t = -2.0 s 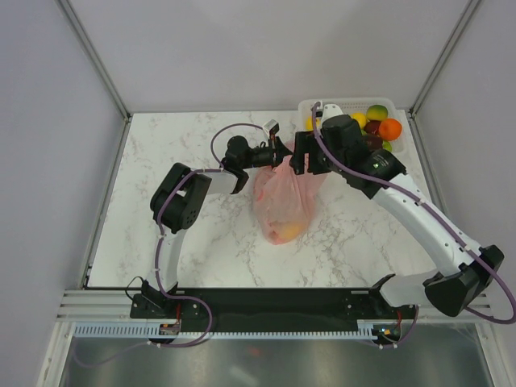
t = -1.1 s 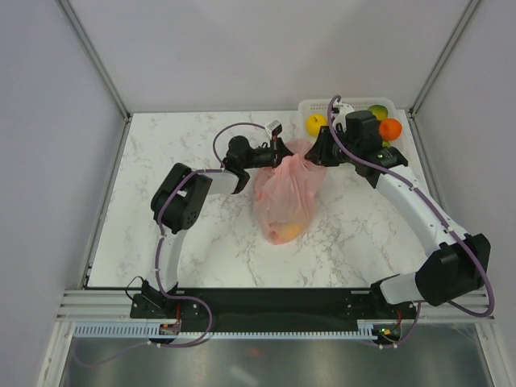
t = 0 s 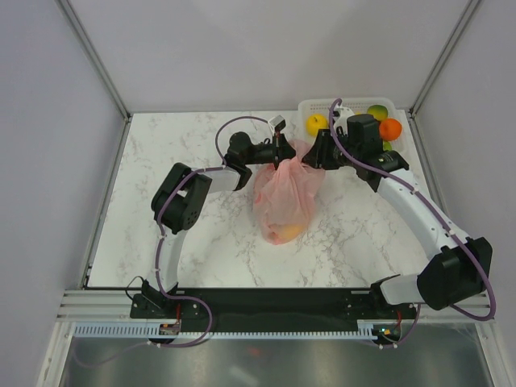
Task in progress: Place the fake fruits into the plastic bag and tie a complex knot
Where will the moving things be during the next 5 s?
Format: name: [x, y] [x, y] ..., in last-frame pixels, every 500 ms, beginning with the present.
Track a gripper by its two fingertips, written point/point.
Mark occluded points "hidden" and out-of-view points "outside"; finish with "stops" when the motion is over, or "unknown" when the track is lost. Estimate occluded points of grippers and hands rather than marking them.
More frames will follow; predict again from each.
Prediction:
robot's left gripper: [311, 164]/[311, 164] [311, 163]/[311, 163] [310, 162]/[310, 162] [303, 162]/[303, 159] [284, 156]/[284, 152] [270, 161]/[273, 157] [281, 170]/[285, 167] [287, 170]/[287, 170] [273, 158]/[273, 158] [271, 163]/[276, 163] [268, 173]/[274, 173]
robot's right gripper: [303, 160]/[312, 159] [303, 161]/[314, 161] [310, 162]/[310, 162] [309, 162]/[309, 162] [310, 162]/[310, 162] [310, 162]/[310, 162] [311, 163]/[311, 163] [312, 163]/[312, 163] [318, 163]/[318, 163] stops

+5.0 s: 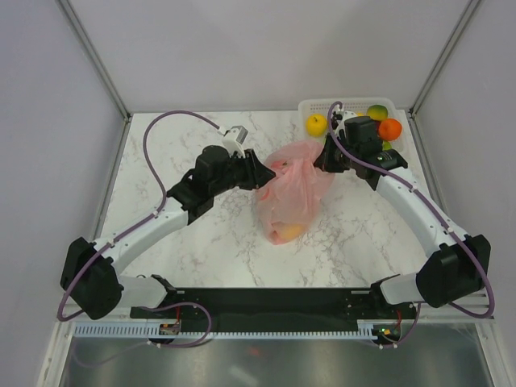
robot's left gripper: [268, 173]/[274, 173] [281, 180]/[286, 181] [291, 186]/[297, 187] [280, 179]/[290, 181] [264, 164]/[277, 165] [277, 168]/[287, 166] [285, 169]/[292, 166] [291, 170]/[291, 170] [281, 163]/[281, 163] [268, 161]/[268, 161] [271, 162]/[280, 163]
robot's right gripper: [316, 163]/[316, 163] [315, 163]/[315, 163] [315, 162]/[315, 162] [315, 161]/[315, 161] [315, 161]/[315, 161] [315, 161]/[315, 161] [314, 161]/[314, 161] [314, 161]/[314, 161] [318, 158]/[318, 158] [332, 152]/[332, 152] [329, 152]/[329, 152]

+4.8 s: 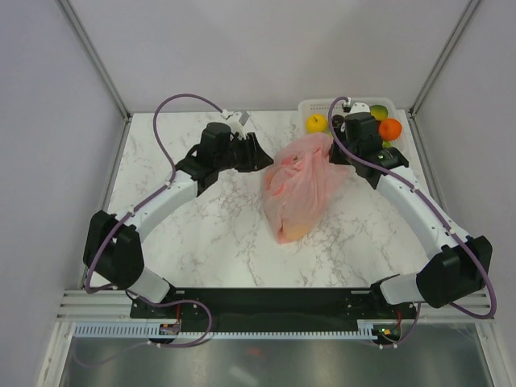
robot's left gripper: [264, 161]/[272, 161] [279, 160]/[288, 161] [284, 165]/[294, 162] [285, 168]/[293, 162] [286, 164]/[291, 159] [288, 162]/[288, 162] [291, 153]/[291, 153] [299, 156]/[299, 156] [299, 156]/[299, 156] [302, 155]/[302, 155] [308, 154]/[308, 154]
robot's right gripper: [332, 152]/[332, 152] [327, 152]/[327, 152] [325, 153]/[325, 153] [318, 153]/[318, 153] [314, 155]/[314, 155] [314, 155]/[314, 155] [320, 153]/[320, 153] [325, 151]/[325, 151] [325, 156]/[325, 156] [322, 164]/[322, 164] [322, 152]/[322, 152]

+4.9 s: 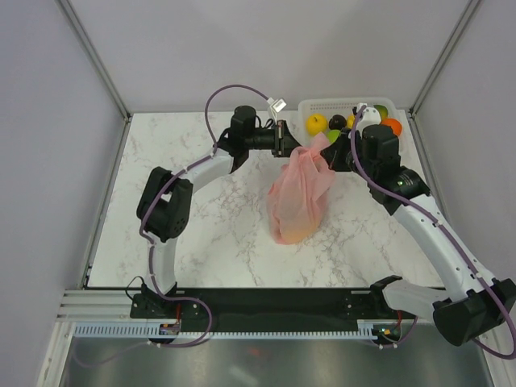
robot's right gripper: [323, 152]/[323, 152] [321, 152]/[321, 152] [326, 160]/[326, 160] [327, 156]/[337, 157] [338, 154]/[349, 155] [342, 165]/[346, 165] [332, 167]/[337, 168] [329, 165]/[336, 165] [327, 159]/[335, 161] [325, 156]/[330, 157] [322, 157]/[326, 159]

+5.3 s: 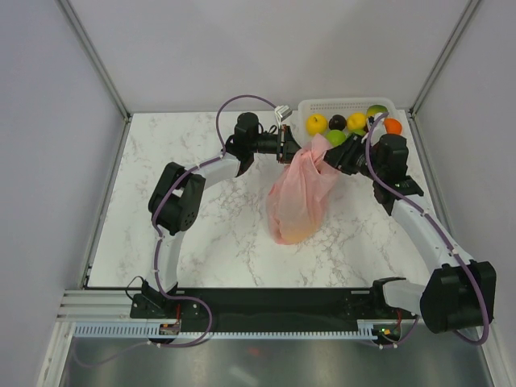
robot's left gripper: [312, 161]/[312, 161] [311, 162]/[311, 162] [304, 156]/[304, 156] [287, 153]/[287, 153] [263, 170]/[263, 170] [249, 165]/[254, 164] [227, 175]/[245, 162] [246, 181]/[259, 165] [255, 181]/[265, 165] [269, 167]/[269, 167] [272, 148]/[272, 148]
robot's right gripper: [320, 154]/[324, 156] [325, 158]/[325, 158] [341, 156]/[341, 156] [350, 161]/[350, 161] [359, 181]/[359, 181] [357, 174]/[368, 178] [352, 178]/[368, 195] [344, 176]/[354, 194] [344, 183]/[345, 184] [344, 181]/[344, 181] [335, 159]/[335, 159]

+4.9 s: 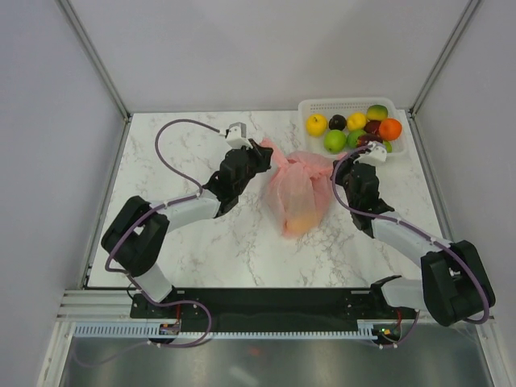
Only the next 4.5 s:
pink plastic bag of fruit: [300, 191] [298, 191] [296, 191] [276, 185] [263, 181] [258, 182] stops
robot's left gripper: [271, 149]/[271, 149] [251, 169]/[251, 169] [245, 166]/[245, 166] [221, 153]/[221, 153] [205, 153]/[205, 153] [204, 164]/[204, 164] [169, 160]/[188, 147] [176, 169]/[197, 163] [175, 192]/[199, 198] [179, 195]/[203, 202]
robot's right gripper: [336, 162]/[336, 162] [342, 180]/[342, 180] [342, 179]/[342, 179] [324, 157]/[324, 157] [308, 155]/[308, 155] [302, 165]/[303, 165] [311, 150]/[332, 155] [339, 164]/[364, 166] [343, 186]/[369, 187] [344, 189]/[369, 190]

